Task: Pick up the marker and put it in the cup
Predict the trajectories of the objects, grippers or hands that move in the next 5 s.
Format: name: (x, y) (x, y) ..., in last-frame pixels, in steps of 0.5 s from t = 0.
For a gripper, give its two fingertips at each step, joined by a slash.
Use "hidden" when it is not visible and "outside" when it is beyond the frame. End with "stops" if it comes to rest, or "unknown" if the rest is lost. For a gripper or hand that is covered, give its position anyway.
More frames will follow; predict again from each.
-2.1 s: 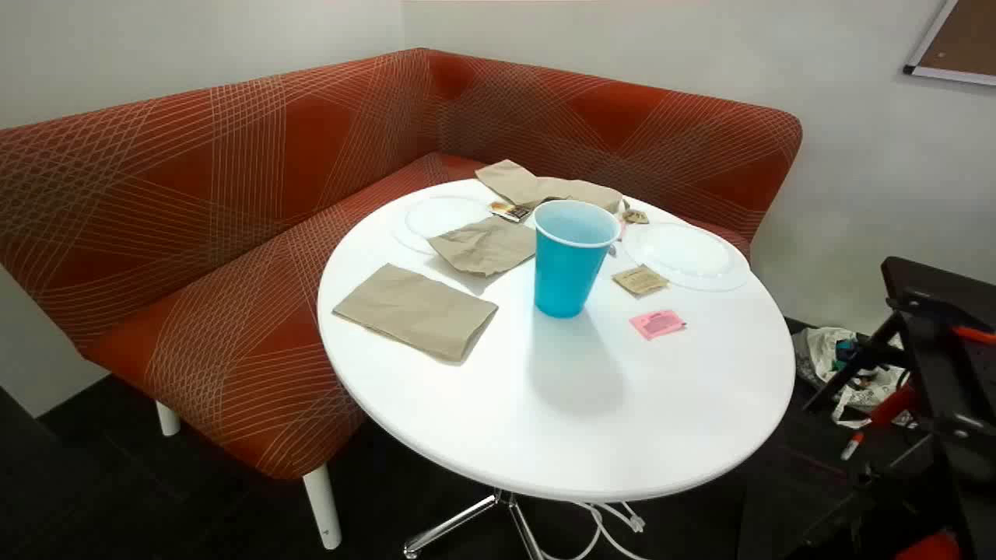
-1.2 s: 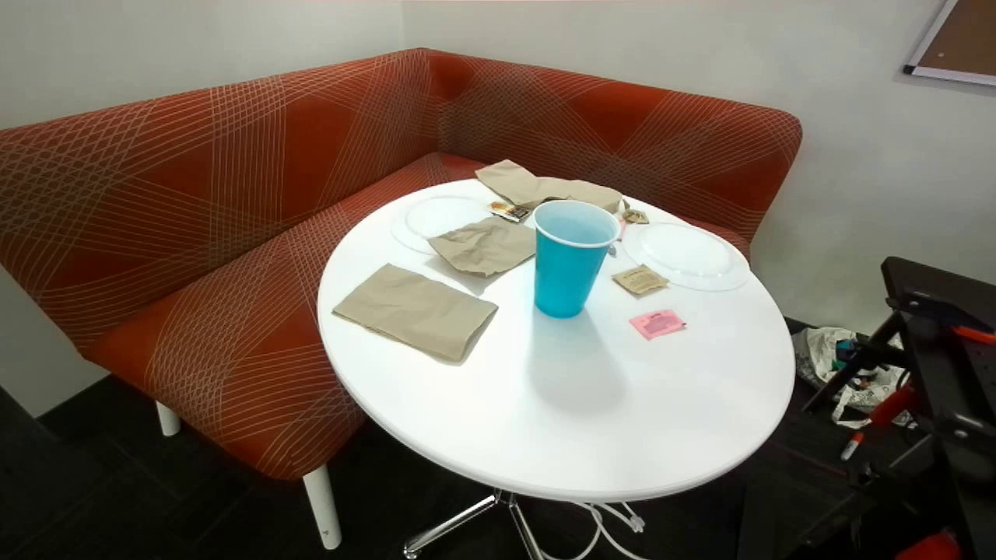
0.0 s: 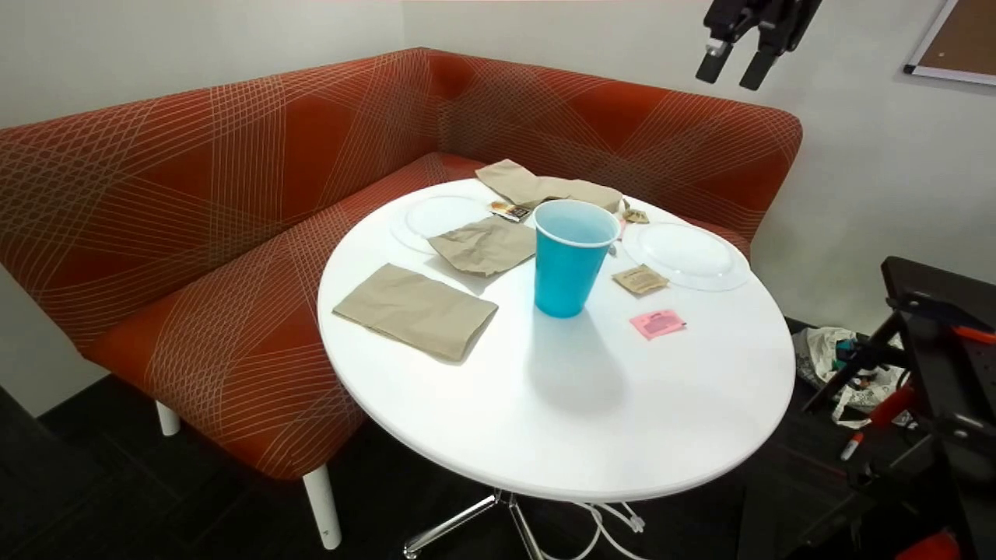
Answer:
gray marker with black cap: (587, 236) (587, 236) (587, 236) (587, 236) (587, 236) (587, 236) (587, 236) (601, 209) (631, 153) (662, 97) (675, 76)
gripper: (744, 86)/(706, 80) (678, 135)/(634, 133) (645, 175)/(603, 178) (624, 201)/(583, 206) (607, 205)/(566, 211) (596, 212)/(566, 216) (583, 217)/(576, 218) (589, 200)/(582, 202) (600, 139)/(595, 141) (621, 80)/(618, 83) (630, 72)/(627, 75)

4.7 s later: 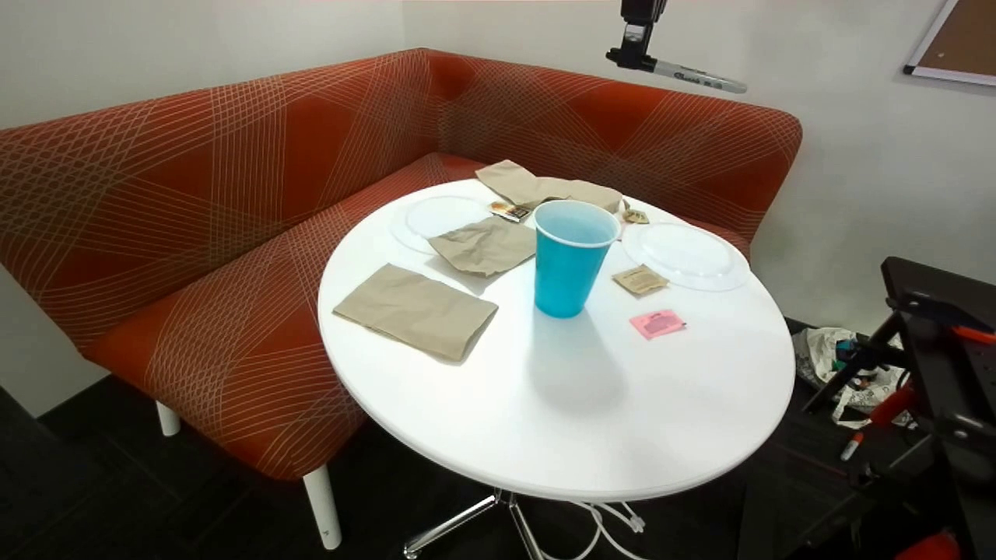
gray marker with black cap: (675, 72) (675, 79) (650, 89) (619, 100) (588, 110) (581, 107) (626, 90) (670, 78) (665, 83) (641, 101) (623, 138)
gripper: (629, 63)/(627, 66) (629, 73)/(627, 75) (619, 84)/(617, 87) (576, 100)/(579, 102) (554, 96)/(561, 98) (552, 87)/(564, 89) (604, 48)/(623, 51) outside (670, 23)/(691, 24) (644, 55)/(662, 59) (624, 109)/(641, 113)

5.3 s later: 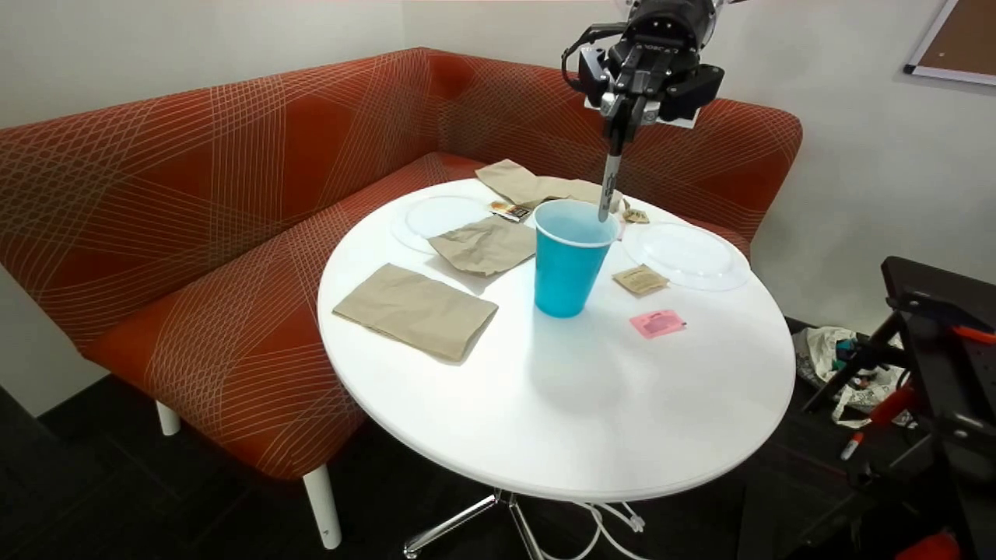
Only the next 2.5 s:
gray marker with black cap: (613, 159) (592, 189) (583, 225) (571, 261) (562, 271) (562, 271)
gripper: (609, 135)/(625, 139) (586, 170)/(600, 173) (577, 208)/(589, 212) (559, 228)/(585, 236) (528, 187)/(596, 213) (547, 91)/(640, 130)

